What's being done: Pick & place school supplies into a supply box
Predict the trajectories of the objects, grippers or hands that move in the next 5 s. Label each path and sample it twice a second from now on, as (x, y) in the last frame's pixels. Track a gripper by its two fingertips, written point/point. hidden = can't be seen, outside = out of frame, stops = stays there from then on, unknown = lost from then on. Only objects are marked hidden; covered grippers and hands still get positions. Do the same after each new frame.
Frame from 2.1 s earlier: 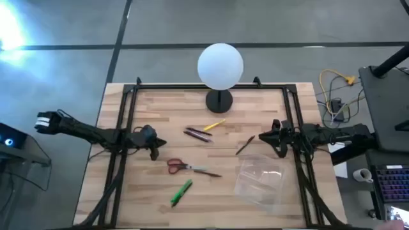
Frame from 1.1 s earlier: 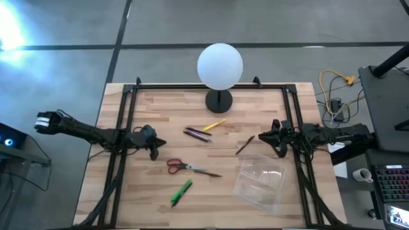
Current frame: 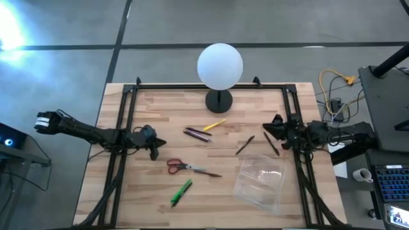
orange pencil: (285, 146) (285, 146) (285, 146) (285, 146) (285, 146) (285, 146) (285, 146) (283, 145) (275, 139) stops
robot's right gripper: (262, 126)/(262, 125) (263, 113)/(263, 113) (256, 116)/(256, 116) (272, 132)/(276, 131) (278, 134)/(282, 131) (287, 135)/(288, 133) (291, 143)/(292, 140) (285, 145)/(286, 143) (263, 135)/(265, 133) (278, 143)/(280, 141) (279, 144)/(281, 143)

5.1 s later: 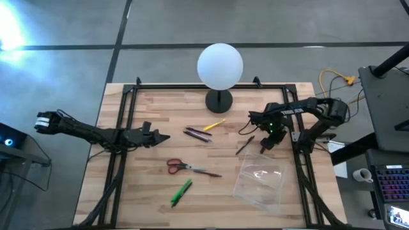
orange pencil: (274, 139) (252, 133) (234, 130) stops
slim black pen: (267, 142) (256, 141) (247, 139) stops
dark grey pen: (245, 145) (241, 146) (237, 147) stops
robot's left gripper: (170, 137)/(170, 137) (170, 137)/(170, 137) (170, 137)/(170, 137) (173, 134)/(173, 134) (192, 118)/(192, 118) (216, 126)/(216, 126) (225, 125)/(225, 126) stops
robot's right gripper: (278, 143)/(280, 141) (257, 134)/(258, 132) (254, 125)/(255, 123) (252, 134)/(254, 133) (253, 133)/(253, 133) (252, 131)/(252, 131) (252, 132)/(252, 132) (251, 133)/(251, 133) (251, 137)/(251, 137) stops

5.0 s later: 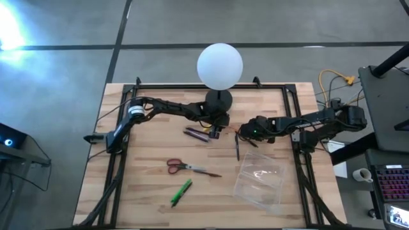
orange pencil: (233, 128) (233, 128) (233, 128) (233, 127) (237, 143) (248, 176) (263, 189) (256, 191) (253, 187) stops
robot's left gripper: (225, 122)/(225, 127) (226, 122)/(225, 127) (224, 124)/(224, 124) (223, 123)/(223, 124) (233, 144)/(233, 145) (241, 170)/(241, 170) (256, 183)/(255, 184) (241, 186)/(241, 187) (243, 178)/(242, 182) (219, 164)/(219, 168) (175, 157)/(176, 163)
robot's right gripper: (249, 137)/(249, 137) (249, 137)/(249, 137) (249, 137)/(249, 137) (267, 128)/(267, 128) (269, 125)/(269, 125) (269, 127)/(269, 127) (270, 133)/(270, 133) stops

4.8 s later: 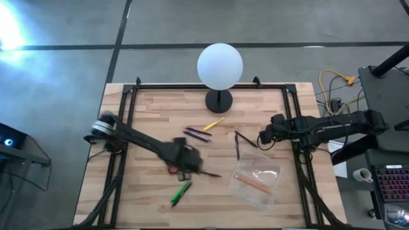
orange pencil: (252, 184) (252, 184) (252, 184) (252, 184) (252, 184) (252, 184) hidden hidden hidden (233, 192) (225, 193)
clear plastic supply box: (256, 180) (256, 180) (256, 180) (256, 180) (256, 180) (256, 180) (241, 181) (239, 176) (238, 177) (238, 177) (235, 180)
red-handled scissors: (185, 167) (185, 167) (185, 167) (193, 163) (219, 169) (258, 183) (230, 190) (232, 183) (231, 184) (230, 185) (224, 186)
robot's left gripper: (185, 158)/(185, 163) (174, 161)/(175, 166) (173, 162)/(173, 167) (174, 162)/(174, 164) (220, 162)/(219, 164) (247, 176)/(246, 178) (218, 185)/(218, 187) (218, 179)/(219, 183) (218, 174)/(218, 179) (215, 174)/(216, 179) (214, 175)/(214, 180)
robot's right gripper: (271, 133)/(271, 133) (270, 132)/(270, 132) (270, 132)/(270, 132) (270, 128)/(270, 128) (257, 123)/(257, 123) (264, 123)/(264, 123) (268, 125)/(268, 125) (268, 125)/(268, 125) (267, 129)/(267, 129) (265, 145)/(265, 145) (260, 172)/(260, 172)

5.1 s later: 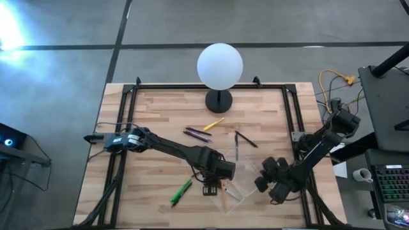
robot's left gripper: (213, 176)/(213, 181) (205, 182)/(205, 187) (205, 180)/(205, 185) (211, 176)/(210, 181) (218, 174)/(221, 178) (224, 189)/(226, 191) (204, 177)/(205, 178) (181, 184)/(187, 188) (176, 186)/(181, 189) (180, 188)/(185, 191) (181, 189)/(185, 192)
robot's right gripper: (260, 171)/(260, 171) (267, 160)/(267, 160) (264, 158)/(264, 158) (263, 150)/(263, 150) (263, 153)/(263, 153) (266, 152)/(266, 152) (268, 150)/(268, 150) stops

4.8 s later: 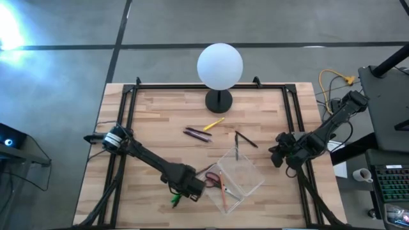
green highlighter: (181, 191) (181, 191) (181, 191) (178, 189) (178, 189) hidden hidden hidden hidden hidden (212, 189)
robot's left gripper: (181, 189)/(186, 192) (180, 188)/(184, 191) (178, 187)/(182, 190) (177, 187)/(180, 189) (176, 187)/(177, 187) (202, 175)/(202, 175) (227, 180)/(226, 180) (232, 185)/(232, 186) (214, 189)/(214, 190) (216, 186)/(215, 192) (223, 186)/(223, 196)

